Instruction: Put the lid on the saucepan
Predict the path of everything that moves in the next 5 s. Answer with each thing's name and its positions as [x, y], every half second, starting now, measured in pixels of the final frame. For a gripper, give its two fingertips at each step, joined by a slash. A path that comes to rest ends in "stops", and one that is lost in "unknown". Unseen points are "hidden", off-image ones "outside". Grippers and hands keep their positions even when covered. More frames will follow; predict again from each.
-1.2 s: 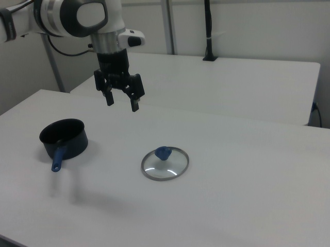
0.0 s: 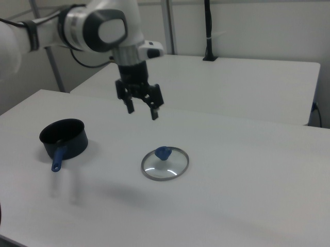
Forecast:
glass lid with blue knob: [165, 163] [165, 163] [165, 163] [164, 163] [164, 162] [165, 156] [165, 151] [145, 141] [122, 132] [98, 125] [72, 122]
gripper: [155, 119]/[134, 113] [177, 137]/[157, 131] [179, 150]/[161, 143] [171, 156]/[153, 150] [171, 159]/[155, 153] [170, 157]/[161, 153] [171, 151]/[162, 148] [163, 142]/[153, 139] [132, 131]/[123, 129] [101, 124]/[92, 122] [76, 119]/[68, 117]

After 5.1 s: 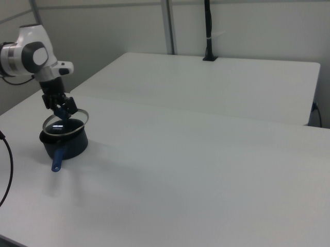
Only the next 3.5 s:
glass lid with blue knob: [65, 121] [63, 125] [61, 128] stops
gripper: [71, 121]/[62, 119] [64, 129]/[56, 127] [64, 129]/[56, 127] [66, 129]/[57, 127] [69, 123]/[53, 119] [74, 102]/[57, 97] [114, 105]/[93, 101] [125, 106]/[103, 102]

